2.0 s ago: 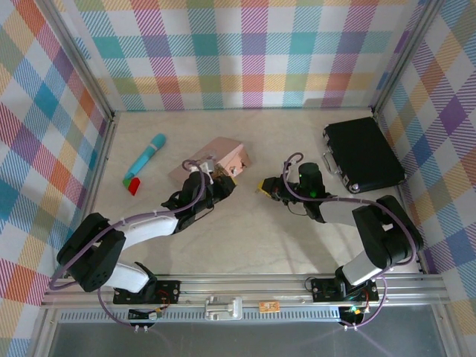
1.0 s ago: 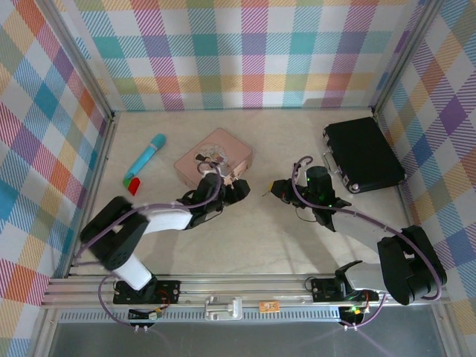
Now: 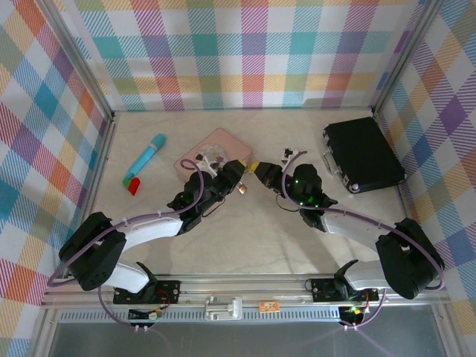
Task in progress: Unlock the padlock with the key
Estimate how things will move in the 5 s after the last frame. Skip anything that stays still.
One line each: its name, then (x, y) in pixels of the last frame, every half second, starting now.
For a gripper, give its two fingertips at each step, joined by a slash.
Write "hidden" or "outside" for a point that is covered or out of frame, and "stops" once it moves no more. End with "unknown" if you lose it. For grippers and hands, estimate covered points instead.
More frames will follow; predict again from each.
small key: (249, 170) (248, 168) (245, 164) (244, 165) (248, 173) (247, 173) (247, 173) (246, 173) (248, 176) (255, 180) (262, 183)
robot's left gripper: (242, 169)/(245, 163) (243, 166)/(245, 163) (242, 162)/(243, 162) (245, 154)/(245, 154) (249, 166)/(249, 166) (250, 166)/(250, 166) (250, 165)/(250, 165) (249, 165)/(249, 165) (220, 168)/(237, 164) (224, 203)/(246, 196) (215, 192)/(237, 185)
robot's right gripper: (253, 166)/(253, 166) (251, 164)/(251, 164) (250, 162)/(253, 165) (261, 171)/(264, 171) (253, 174)/(254, 172) (249, 177)/(249, 175) (248, 176)/(248, 174) (248, 174)/(248, 174) (252, 176)/(252, 176) (269, 185)/(269, 185) (272, 190)/(272, 190)

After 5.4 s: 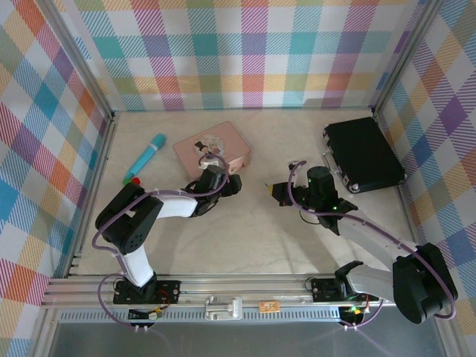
small key: (268, 186) (267, 185) (266, 185) (262, 190) (253, 196) (244, 193) (243, 190) (244, 188) stops
robot's left gripper: (217, 184)/(236, 180) (224, 181)/(237, 178) (228, 178)/(232, 177) (234, 182)/(236, 181) (238, 179)/(240, 178) (240, 177)/(241, 175) stops
robot's right gripper: (271, 188)/(271, 188) (270, 187)/(270, 187) (270, 186)/(270, 186) (266, 191)/(266, 191) (256, 198)/(256, 198) (247, 194)/(247, 194) (246, 191)/(246, 191) (246, 188)/(246, 188) (250, 186)/(250, 186) stops

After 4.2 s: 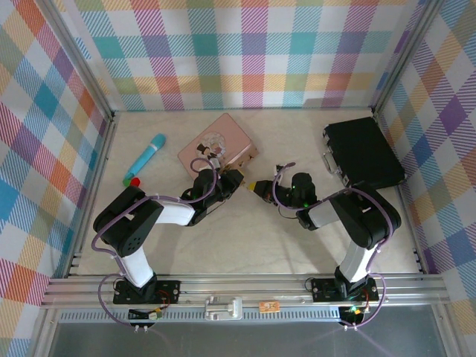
small key: (246, 185) (247, 186) (247, 187) (248, 187) (246, 186) (245, 185) (242, 183) (249, 179) (251, 188) (250, 196) (250, 196)
robot's left gripper: (242, 176)/(243, 174) (242, 176)/(243, 174) (242, 176)/(244, 174) (243, 177)/(244, 175) (243, 176)/(245, 174) (241, 174)/(242, 172) (239, 173)/(240, 170) (244, 175)/(245, 173) (250, 179)/(251, 177) (241, 164)/(243, 162) (241, 175)/(243, 174)
robot's right gripper: (250, 186)/(250, 186) (251, 191)/(251, 191) (251, 188)/(251, 188) (252, 187)/(252, 187) (250, 187)/(250, 187) (247, 185)/(247, 185) (244, 184)/(244, 184) (250, 176)/(250, 176) (254, 181)/(254, 181) (262, 188)/(266, 190) (276, 190)/(287, 191)

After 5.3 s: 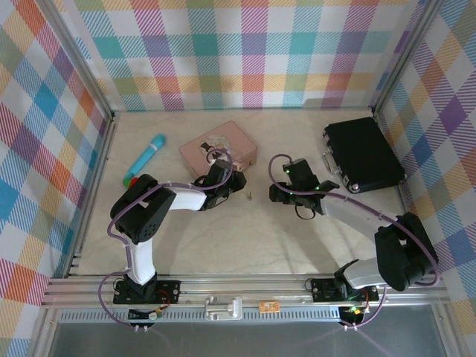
small key: (250, 196) hidden hidden hidden hidden hidden hidden (238, 198) hidden hidden hidden
robot's left gripper: (239, 179)/(242, 177) (226, 170)/(236, 166) (195, 172)/(209, 165) (194, 174)/(207, 166) (191, 176)/(203, 168) (186, 181)/(198, 172) (186, 183)/(198, 174) (190, 184)/(200, 175) stops
robot's right gripper: (273, 193)/(285, 194) (246, 200)/(258, 198) (247, 199)/(254, 198) (253, 199)/(253, 199) (241, 194)/(250, 190) (240, 197)/(245, 196) (245, 196)/(246, 196) (244, 197)/(249, 197) (236, 198)/(242, 198) (236, 197)/(242, 197) (242, 197)/(242, 197)

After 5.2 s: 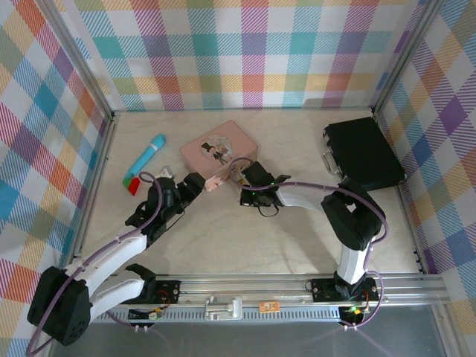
small key: hidden (245, 196) (244, 186) (244, 184) (244, 183) (240, 180) (240, 178) (242, 176) stops
robot's left gripper: (194, 187)/(202, 177) (217, 192)/(225, 184) (235, 180)/(240, 174) (235, 181)/(241, 174) (240, 179)/(243, 175) (236, 173)/(236, 173) (238, 172)/(239, 172) (242, 168)/(242, 168) stops
robot's right gripper: (246, 199)/(246, 199) (249, 195)/(249, 195) (246, 184)/(246, 184) (249, 182)/(249, 182) (248, 181)/(248, 181) (254, 177)/(256, 177) (247, 176)/(249, 175) (242, 180)/(243, 178) (243, 179)/(244, 177) (242, 176)/(242, 175) (242, 174)/(242, 174)

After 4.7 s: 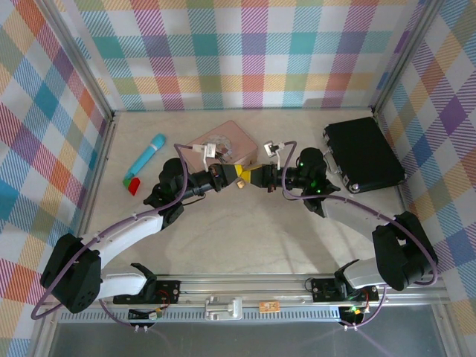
pink box: (219, 153) (219, 153) (219, 153) (219, 153) (218, 153) (217, 150) (218, 154) (222, 151) (225, 148) (228, 147) (228, 146)
small key: (241, 175) (247, 177) (263, 180) (276, 183) (277, 184) (274, 185) (267, 196) (259, 193) (255, 190) (253, 188) (251, 185)
robot's left gripper: (242, 167)/(243, 167) (229, 167)/(238, 165) (223, 189)/(236, 184) (234, 184)/(248, 180) (235, 182)/(246, 179) (239, 174)/(240, 174) (238, 184)/(240, 183) (242, 179)/(243, 178) (245, 178)/(246, 177) stops
robot's right gripper: (242, 175)/(242, 175) (246, 175)/(246, 175) (268, 183)/(268, 183) (280, 185)/(280, 185) (280, 186)/(280, 186) (277, 187)/(278, 187) (271, 198)/(271, 198) (259, 198)/(259, 198) (255, 191)/(255, 191) (255, 190)/(255, 190) (254, 187)/(254, 187)

